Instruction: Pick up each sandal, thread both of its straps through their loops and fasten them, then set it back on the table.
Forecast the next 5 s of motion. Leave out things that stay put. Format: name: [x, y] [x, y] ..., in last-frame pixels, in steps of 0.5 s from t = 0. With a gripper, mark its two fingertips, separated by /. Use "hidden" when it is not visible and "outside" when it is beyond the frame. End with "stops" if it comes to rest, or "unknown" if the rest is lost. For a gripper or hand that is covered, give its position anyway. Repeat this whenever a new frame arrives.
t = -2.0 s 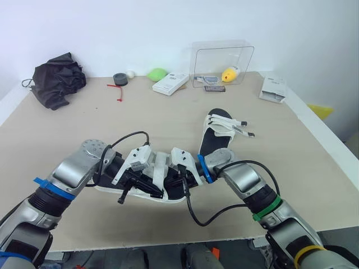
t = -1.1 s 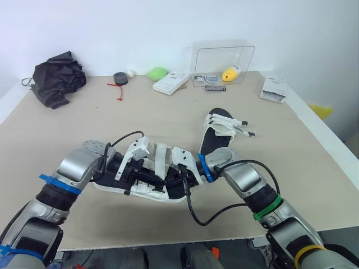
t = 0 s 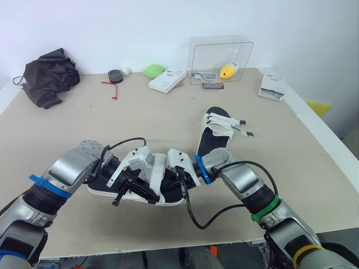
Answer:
left gripper: [158, 202]/[159, 198] [162, 205]/[161, 196] [149, 203]/[153, 181] [146, 188]/[148, 170] [169, 179]/[167, 166] [166, 175]/[167, 172] [163, 184]/[164, 181] [167, 180]/[167, 177] [166, 189]/[165, 181] [148, 197]/[143, 175] [129, 216]/[123, 190]

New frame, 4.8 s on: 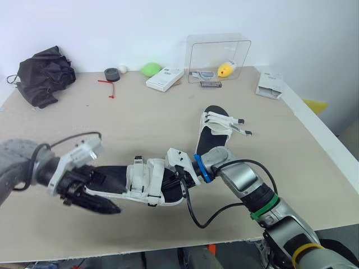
black and white strap sandal: [135, 182] [139, 181] [144, 178] [147, 175] [147, 174] [147, 174] [147, 174] [149, 172] [152, 169] [153, 166] [154, 164]
left gripper: [121, 211]/[114, 182] [141, 224]/[137, 203] [155, 215]/[151, 196] [159, 211]/[154, 193] [165, 212]/[161, 195] [166, 208]/[164, 199] [161, 206]/[160, 203] [167, 188]/[166, 184] [181, 159]/[180, 155] [190, 151]/[188, 147] [169, 124]/[166, 122]
right gripper: [154, 187]/[154, 184] [157, 186]/[157, 183] [160, 183]/[160, 180] [162, 181]/[162, 178] [162, 181]/[162, 178] [161, 181]/[161, 178] [160, 181]/[160, 179] [160, 180]/[160, 178] [160, 179]/[160, 176] [159, 179]/[159, 176] [172, 173]/[173, 171]

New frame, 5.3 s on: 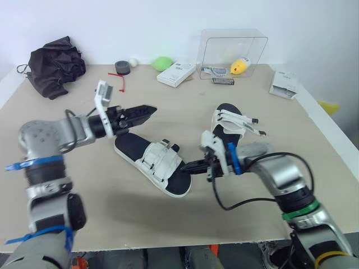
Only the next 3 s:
black and white strap sandal: [154, 164] [158, 164] [158, 163] [157, 167] [148, 161] [133, 148] [119, 136]
left gripper: [157, 109]/[153, 107] [132, 168]/[127, 152] [143, 170]/[141, 152] [155, 175]/[152, 165] [156, 165]/[149, 159] [148, 146]/[135, 140] [140, 127]/[122, 121]
right gripper: [180, 170]/[181, 168] [204, 167]/[205, 164] [206, 177]/[207, 175] [205, 176]/[207, 174] [202, 173]/[203, 171] [197, 168]/[198, 165] [192, 162]/[193, 160]

